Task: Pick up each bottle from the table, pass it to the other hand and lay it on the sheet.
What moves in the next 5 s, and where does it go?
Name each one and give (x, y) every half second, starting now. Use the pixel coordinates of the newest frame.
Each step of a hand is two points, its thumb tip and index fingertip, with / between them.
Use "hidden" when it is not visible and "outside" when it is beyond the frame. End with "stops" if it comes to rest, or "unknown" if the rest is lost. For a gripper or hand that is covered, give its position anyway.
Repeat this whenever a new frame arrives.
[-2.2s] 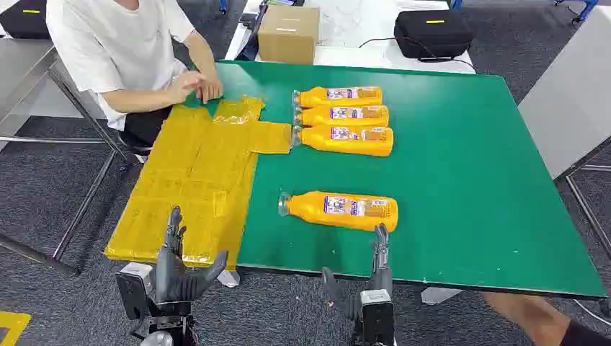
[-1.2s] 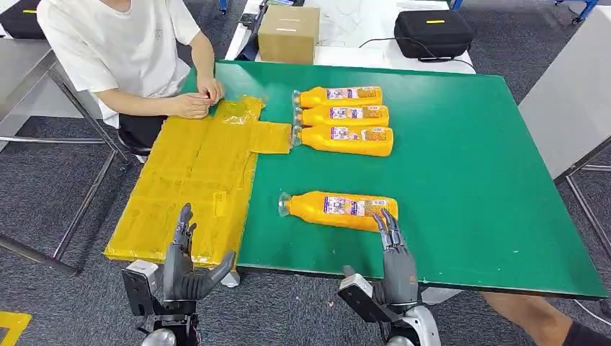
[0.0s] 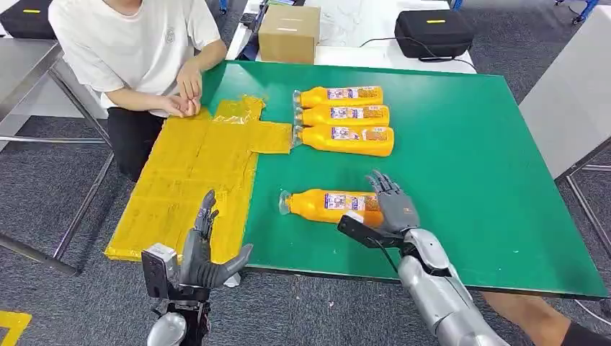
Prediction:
orange detergent bottle: (341, 207) (340, 201) (339, 197) (324, 197) (292, 200) (252, 213) (228, 222) (232, 221) (235, 220) (222, 210) (202, 200)
left robot hand: (250, 246)/(212, 191) (249, 246)/(211, 192) (248, 247)/(210, 194) (246, 247)/(211, 201) (248, 251)/(218, 210) (260, 256)/(233, 204) (263, 252)/(236, 196) (263, 251)/(235, 200) (263, 249)/(234, 204) (245, 236)/(205, 206) (215, 216)/(190, 187)
right robot hand: (351, 218)/(368, 177) (345, 213)/(364, 181) (342, 210)/(362, 185) (327, 224)/(349, 193) (298, 246)/(322, 204) (270, 256)/(282, 211) (257, 263)/(253, 215) (253, 265)/(254, 212) (250, 266)/(255, 209) (236, 275)/(251, 211) (244, 267)/(249, 211)
human hand (person in white shirt) on the left: (181, 100)/(189, 111) (184, 100)/(191, 110) (186, 100)/(194, 109) (186, 99)/(194, 108) (185, 99)/(193, 107) (184, 98)/(193, 107) (184, 99)/(193, 107) (184, 99)/(193, 107) (184, 99)/(193, 108) (184, 99)/(193, 108) (203, 76)/(212, 86)
human hand (person in white shirt) on the right: (181, 94)/(189, 105) (183, 92)/(190, 103) (185, 91)/(191, 102) (184, 91)/(190, 101) (183, 90)/(189, 101) (184, 90)/(191, 102) (184, 90)/(192, 103) (183, 89)/(191, 103) (183, 89)/(191, 102) (183, 89)/(191, 102) (146, 88)/(139, 97)

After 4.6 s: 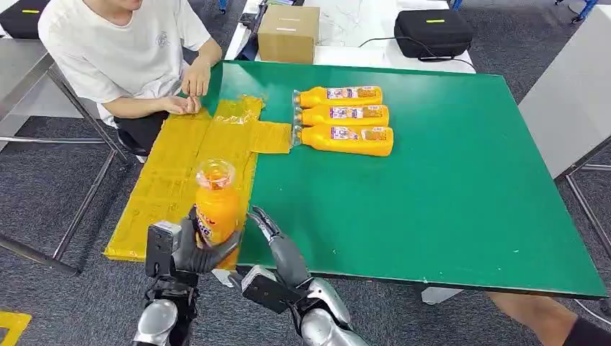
orange detergent bottle: (217, 206) (199, 199) (193, 204) (198, 201) (196, 202) (192, 196) (195, 141) (198, 126) stops
orange detergent bottle: (345, 140) (345, 140) (345, 140) (339, 207) (341, 211) (342, 214) (341, 213) (340, 210) (338, 206) (337, 200) (336, 195)
left robot hand: (239, 232)/(196, 206) (209, 212)/(188, 182) (216, 210)/(201, 183) (212, 212)/(203, 172) (198, 173)/(150, 123) (142, 153)/(66, 111) (124, 181)/(44, 133) (143, 183)/(71, 133) (162, 178)/(97, 126) (167, 178)/(103, 124) (164, 183)/(101, 132)
right robot hand: (232, 277)/(249, 212) (247, 265)/(249, 210) (251, 263)/(246, 212) (253, 266)/(247, 215) (247, 271)/(254, 213) (255, 278)/(270, 214) (344, 255)/(353, 202) (356, 232)/(371, 187) (343, 218)/(360, 178) (330, 212)/(348, 184) (329, 206)/(347, 184)
human hand (person in white shirt) on the left: (184, 98)/(193, 108) (207, 71)/(217, 80) (311, 131)/(342, 119) (307, 203)/(342, 199) (307, 178)/(335, 173) (190, 183)/(212, 193) (172, 126)/(183, 140) (169, 103)/(178, 110) (164, 98)/(174, 99) stops
human hand (person in white shirt) on the right: (183, 89)/(191, 101) (136, 88)/(126, 96) (147, 111)/(148, 120) (153, 113)/(155, 123) (151, 114)/(153, 125) (146, 112)/(150, 122) (148, 106)/(149, 118) stops

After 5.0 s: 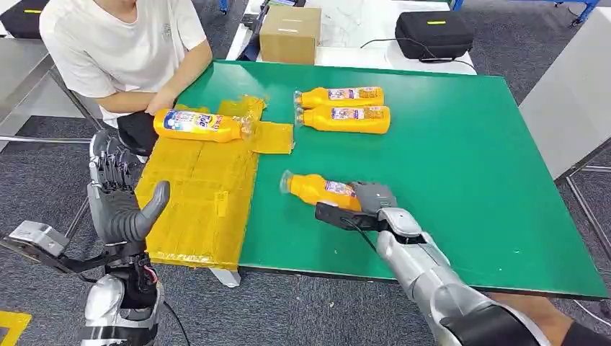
orange detergent bottle: (336, 195) (307, 191) (277, 187) (230, 198) (215, 201) (213, 200) (210, 198) (196, 183) (176, 191) (178, 202) (183, 207)
orange detergent bottle: (345, 119) (345, 119) (345, 119) (345, 119) (345, 119) (345, 119) (345, 119) (345, 119) (345, 119) (344, 142) (343, 173)
left robot hand: (164, 183)/(101, 132) (203, 205)/(155, 151) (241, 228)/(209, 170) (251, 225)/(219, 168) (249, 222)/(221, 168) (246, 221)/(218, 174) (240, 216)/(200, 181) (216, 202)/(177, 169) (196, 200)/(181, 170) (199, 210)/(197, 178) (207, 213)/(206, 173)
right robot hand: (329, 206)/(347, 184) (306, 214)/(321, 182) (283, 221)/(295, 179) (251, 236)/(253, 190) (241, 242)/(237, 193) (232, 248)/(233, 190) (227, 249)/(237, 192) (231, 246)/(236, 196) (230, 249)/(229, 200) (227, 254)/(224, 205) (226, 258)/(222, 208)
human hand (person in white shirt) on the left: (164, 98)/(174, 99) (164, 97)/(174, 99) (164, 96)/(174, 98) (164, 65)/(179, 67) (162, 56)/(175, 54) (162, 76)/(173, 76) (162, 90)/(174, 92) (167, 74)/(178, 75) (225, 57)/(233, 63) (284, 111)/(304, 112) (299, 137)/(324, 138)

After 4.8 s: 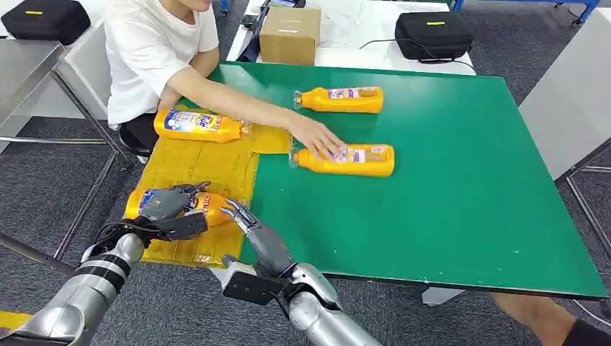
orange detergent bottle: (183, 207) (183, 207) (184, 203) (188, 188) (193, 156) (194, 148) stops
orange detergent bottle: (344, 160) (341, 192) (339, 218) (339, 216) (339, 217) (341, 213) (343, 208) (344, 203) (334, 198) (316, 199) (292, 203)
left robot hand: (204, 217)/(208, 184) (212, 207)/(203, 158) (211, 194)/(188, 132) (174, 165)/(133, 105) (130, 182)/(81, 130) (121, 191)/(70, 142) (122, 194)/(69, 147) (122, 196)/(68, 150) (134, 199)/(80, 156) (173, 218)/(129, 171) (206, 237)/(170, 184)
right robot hand: (226, 258)/(221, 208) (226, 258)/(222, 208) (227, 258)/(224, 208) (229, 261)/(234, 206) (298, 238)/(318, 186) (322, 227)/(344, 181) (330, 220)/(352, 181) (330, 216)/(349, 185) (332, 214)/(343, 186) (325, 225)/(332, 188) (303, 236)/(310, 192)
human hand (person in white shirt) on the left: (317, 154)/(347, 150) (272, 112)/(291, 120) (224, 94)/(236, 110) (165, 167)/(181, 183) (159, 146)/(172, 163) (163, 121)/(174, 133) (166, 101)/(175, 105) (166, 97)/(176, 99) stops

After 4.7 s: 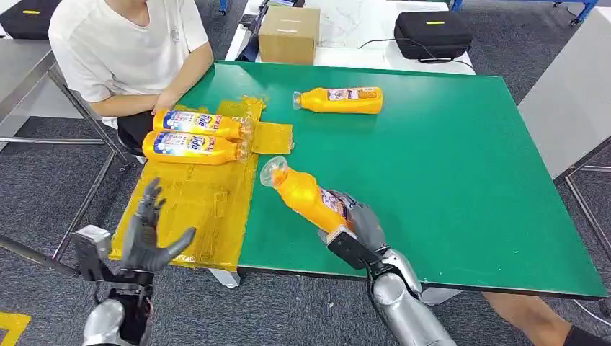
orange detergent bottle: (308, 200) (281, 205) (254, 211) (225, 217) (206, 222) (200, 218) (205, 212) (195, 194) (208, 200) (221, 205) (226, 208)
orange detergent bottle: (339, 98) (339, 98) (339, 98) (339, 98) (339, 98) (339, 98) (339, 98) (339, 98) (340, 104) (340, 110) (347, 164)
left robot hand: (194, 229)/(157, 179) (215, 242)/(178, 188) (235, 255)/(200, 198) (254, 260)/(222, 199) (256, 249)/(230, 183) (245, 242)/(222, 189) (242, 235)/(196, 201) (216, 221)/(174, 188) (225, 220)/(199, 184) (235, 220)/(225, 179) (236, 214)/(233, 176)
right robot hand: (320, 232)/(327, 191) (292, 238)/(299, 193) (264, 243)/(271, 195) (238, 251)/(243, 199) (229, 261)/(226, 203) (224, 269)/(220, 200) (216, 274)/(229, 204) (218, 275)/(218, 216) (220, 282)/(211, 221) (223, 289)/(205, 226) (225, 286)/(200, 229)
human hand (person in white shirt) on the left: (165, 97)/(175, 99) (165, 97)/(175, 99) (165, 97)/(175, 99) (165, 97)/(175, 99) (165, 97)/(175, 99) (165, 97)/(175, 99) (165, 97)/(175, 99) (172, 63)/(173, 76) (235, 85)/(247, 89) (299, 108)/(321, 102) (327, 165)/(358, 156)

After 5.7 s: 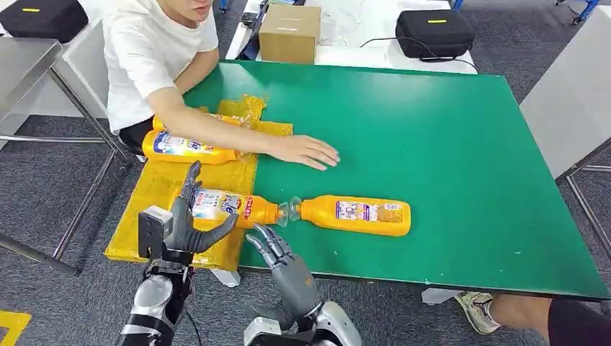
orange detergent bottle: (226, 208) (210, 202) (198, 188) (186, 175) stops
orange detergent bottle: (352, 214) (352, 214) (352, 214) (352, 214) (348, 211) (343, 207) (338, 203) (337, 203) (337, 204) (352, 219) (371, 238)
black and white computer mouse: hidden hidden hidden (558, 221) (559, 228) (560, 236) (561, 245) (557, 253) (560, 236) hidden hidden
left robot hand: (236, 215)/(198, 162) (213, 234)/(163, 179) (214, 244)/(163, 180) (215, 253)/(163, 182) (217, 251)/(167, 177) (220, 247)/(171, 170) (222, 242)/(176, 163) (219, 235)/(170, 155) (219, 230)/(169, 151) (237, 257)/(194, 181) (260, 291)/(226, 220)
right robot hand: (256, 309)/(246, 235) (297, 316)/(313, 241) (331, 281)/(348, 220) (365, 245)/(383, 200) (367, 233)/(385, 192) (361, 226)/(378, 186) (355, 219)/(370, 181) (352, 220)/(366, 183) (351, 219)/(364, 185) (360, 244)/(378, 210) (370, 275)/(396, 240)
human hand (person in white shirt) on the left: (320, 164)/(340, 158) (208, 186)/(218, 205) (181, 149)/(189, 162) (154, 111)/(161, 119) (148, 109)/(152, 118) (146, 116)/(147, 129) (145, 122)/(142, 140) (144, 137)/(136, 155) (142, 142)/(135, 159) stops
human hand (person in white shirt) on the right: (158, 105)/(160, 115) (156, 103)/(158, 114) (154, 103)/(156, 114) (153, 103)/(153, 115) (151, 106)/(153, 118) (150, 109)/(153, 122) (148, 113)/(153, 126) (147, 114)/(152, 128) (147, 115)/(151, 129) stops
second person's hand: outside outside outside (559, 237)/(531, 215) (559, 244)/(532, 222) (559, 252)/(533, 232) (559, 261)/(535, 241) (555, 267)/(534, 247) (561, 252)/(538, 236) outside outside

